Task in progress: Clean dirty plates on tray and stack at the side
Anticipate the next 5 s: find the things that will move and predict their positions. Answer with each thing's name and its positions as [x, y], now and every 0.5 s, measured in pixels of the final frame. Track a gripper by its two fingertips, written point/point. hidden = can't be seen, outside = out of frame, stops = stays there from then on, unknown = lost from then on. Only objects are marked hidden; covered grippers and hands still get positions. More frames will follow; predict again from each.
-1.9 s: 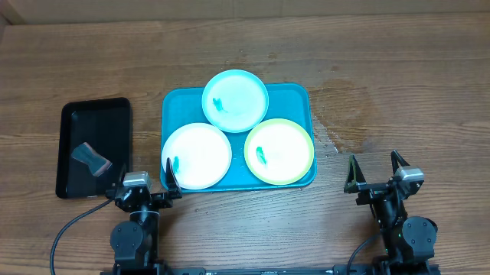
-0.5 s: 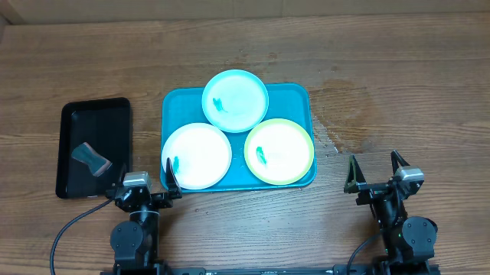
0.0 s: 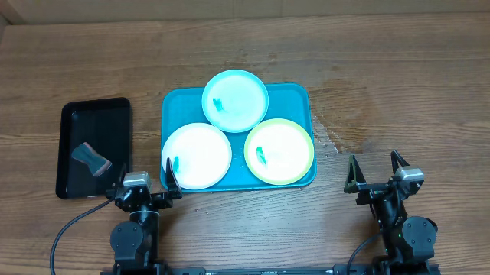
robot's left gripper: [126, 164]/[168, 159] [126, 164]/[167, 159] [94, 159]/[152, 164] [95, 93]/[149, 94] [44, 161]/[75, 127] [76, 168]/[99, 142] [92, 176]/[112, 155] [90, 170]/[106, 154] [82, 157]/[92, 147] [83, 173]/[109, 148] [100, 164]/[100, 164]

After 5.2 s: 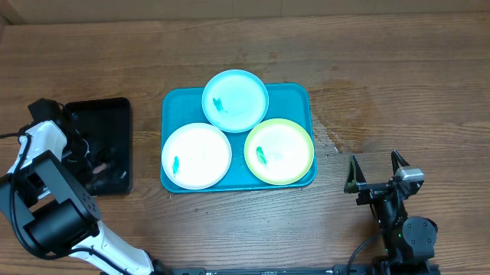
dark green sponge: [93, 162] [93, 163] [85, 148] [76, 133] [74, 123] [101, 134] [160, 126] [197, 151] stops
robot's left gripper: [90, 169]/[106, 154] [93, 162]/[96, 159] [61, 127]/[62, 127] [92, 149]/[92, 148] [62, 112]/[62, 111] [103, 133]/[103, 133] [153, 108]/[153, 108] [204, 152]/[204, 152] [191, 151]/[200, 149] [124, 111]/[158, 91] [123, 112]/[158, 92]
robot's right gripper: [352, 156]/[392, 152] [352, 156]/[392, 152] [352, 156]/[392, 152] [352, 156]/[392, 152] [352, 156]/[392, 152] [352, 156]/[392, 152] [352, 156]/[392, 152] [352, 156]/[392, 152] [352, 156]/[392, 152] [352, 154]/[391, 148] [375, 189]/[410, 150]

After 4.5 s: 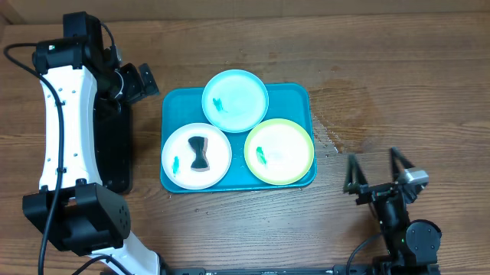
dark green sponge: [198, 154] [198, 154] [198, 154] [198, 154] [198, 154] [198, 154] [198, 154] [197, 155] [197, 156] [184, 157] [184, 149]
robot's left gripper: [124, 111]/[158, 91] [123, 112]/[158, 92] [126, 112]/[160, 92] [129, 114]/[162, 93] [129, 114]/[162, 93] [132, 116]/[160, 100] [168, 139]/[183, 132] [186, 152]/[204, 145] [195, 155]/[203, 153] [161, 159]/[161, 159] [168, 161]/[168, 161]
robot's right gripper: [352, 154]/[391, 148] [375, 189]/[410, 150] [326, 101]/[349, 92] [231, 120]/[252, 117] [214, 144]/[234, 138] [222, 150]/[235, 145] [227, 149]/[231, 148] stops

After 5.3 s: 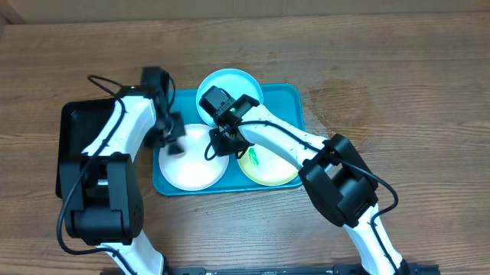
dark green sponge: [175, 144] [175, 148] [183, 158] [181, 148] [150, 125] [89, 138] [86, 140] [85, 141] [86, 140] [87, 138] [88, 137]
white plate: [194, 157] [195, 157] [196, 157] [197, 153] [199, 139] [207, 107] hidden hidden [292, 100] [353, 109] [351, 113]
robot's left gripper: [171, 143]/[172, 143] [189, 161]/[189, 161] [201, 160]/[201, 160] [160, 164]/[161, 164] [146, 112]/[146, 112] [81, 134]/[81, 134] [79, 136]/[79, 135] [79, 136]/[79, 135] [80, 135]/[80, 135] stops
robot's right gripper: [228, 149]/[229, 149] [229, 148]/[230, 148] [230, 148]/[230, 148] [230, 148]/[230, 148] [233, 125]/[233, 125] [231, 92]/[231, 92] [212, 95]/[212, 95] [240, 97]/[240, 97] [343, 89]/[343, 89] [386, 119]/[387, 119] [357, 74]/[389, 86]

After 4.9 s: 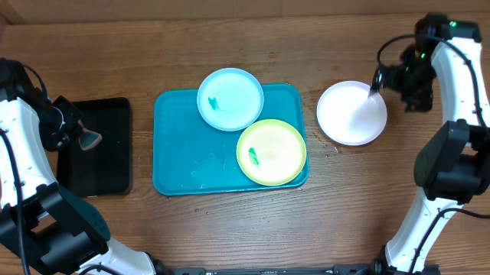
dark green sponge: [87, 137] [89, 136] [90, 135] [92, 134] [103, 130] [128, 121] [153, 112] [174, 122] [194, 131] [195, 125] [190, 115]
light blue plate: [230, 99] [230, 99] [228, 101] [222, 105] [211, 116] [204, 126] [198, 137] [196, 134] [195, 130] [197, 127] [199, 123]
robot's left gripper: [81, 133]/[81, 133] [83, 132]/[83, 132] [85, 131]/[85, 130] [85, 130]/[86, 130] [89, 128]/[89, 128] [119, 117]/[119, 117] [149, 109]/[149, 109] [196, 117]/[197, 117] [196, 130]/[197, 130] [165, 132]/[165, 132] [187, 114]/[187, 114]
robot's right gripper: [368, 101]/[403, 113] [260, 64]/[291, 60] [254, 88]/[262, 86] [247, 94]/[253, 92] [228, 117]/[230, 116] [218, 117]/[226, 113] [230, 129]/[230, 129] [231, 130]/[231, 130] [231, 130]/[231, 130] [227, 130]/[228, 130] [234, 128]/[234, 128]

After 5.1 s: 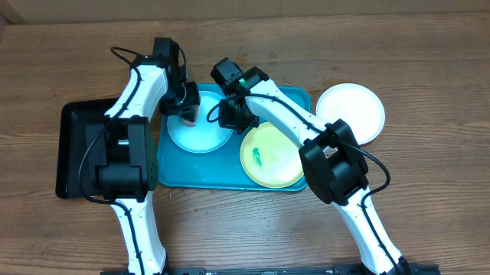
dark green sponge: [189, 113] [210, 120] [178, 130] [149, 112] [94, 132] [73, 141] stops
light blue plate: [200, 122] [200, 122] [197, 125] [198, 128] [200, 109] [200, 104] [219, 121] [333, 89] [351, 114] stops
robot's left gripper: [194, 109]/[194, 109] [213, 117]/[213, 117] [171, 130]/[171, 130] [143, 107]/[143, 107] [87, 125]/[88, 125] [67, 137]/[67, 137] stops
robot's right gripper: [234, 127]/[234, 127] [234, 127]/[234, 127] [231, 127]/[231, 127] [233, 126]/[233, 126] [229, 95]/[229, 95] [207, 92]/[207, 92] [240, 93]/[240, 93] [370, 89]/[370, 89] [373, 115]/[393, 120] [302, 123]/[318, 120] [294, 138]/[307, 133]

